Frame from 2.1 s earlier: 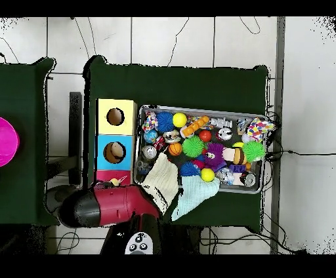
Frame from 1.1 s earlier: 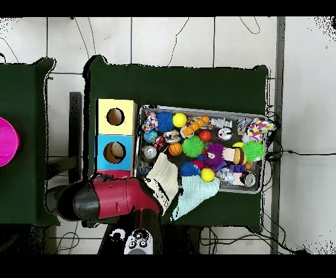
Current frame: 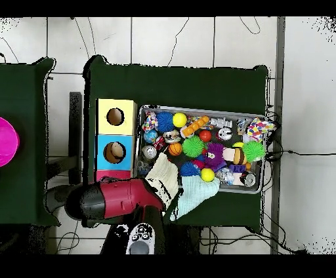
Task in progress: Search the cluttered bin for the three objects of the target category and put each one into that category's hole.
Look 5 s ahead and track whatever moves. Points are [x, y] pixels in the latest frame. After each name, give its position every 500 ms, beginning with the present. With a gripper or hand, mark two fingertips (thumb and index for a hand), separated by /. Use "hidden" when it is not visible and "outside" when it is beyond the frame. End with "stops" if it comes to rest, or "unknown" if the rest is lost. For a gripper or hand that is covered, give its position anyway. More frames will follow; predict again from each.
orange plastic cup: hidden hidden hidden hidden hidden hidden [12, 58] [0, 79] hidden hidden hidden
red bowl: hidden hidden hidden hidden hidden hidden [9, 56] [0, 77] hidden hidden hidden
human hand: outside outside outside outside outside outside [20, 56]/[12, 71] [6, 75]/[1, 91] outside outside outside
gripper: [125, 183]/[126, 183] [126, 183]/[126, 183] [127, 182]/[127, 182] [133, 178]/[133, 178] [133, 180]/[133, 180] [135, 170]/[135, 170] [143, 146]/[143, 146] [145, 138]/[145, 138] [123, 136]/[123, 136] [119, 137]/[119, 137] [123, 137]/[123, 137]

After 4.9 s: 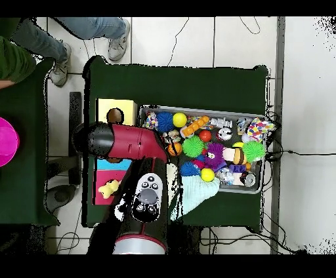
gripper: [123, 138]/[123, 138] [121, 139]/[121, 139] [115, 141]/[115, 141] [116, 141]/[116, 141] [116, 141]/[116, 141] [116, 142]/[116, 142] [114, 141]/[114, 141] [111, 141]/[111, 141] [105, 160]/[105, 160] [108, 185]/[108, 185] [122, 195]/[122, 195]

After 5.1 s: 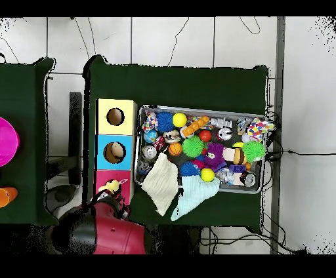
gripper: [125, 196]/[125, 196] [134, 197]/[134, 197] [133, 210]/[133, 210] [136, 219]/[136, 219] [136, 220]/[136, 220] [135, 212]/[135, 212] [134, 200]/[134, 200] [130, 177]/[130, 177] [126, 165]/[126, 165] [119, 159]/[119, 159] [113, 157]/[113, 157]

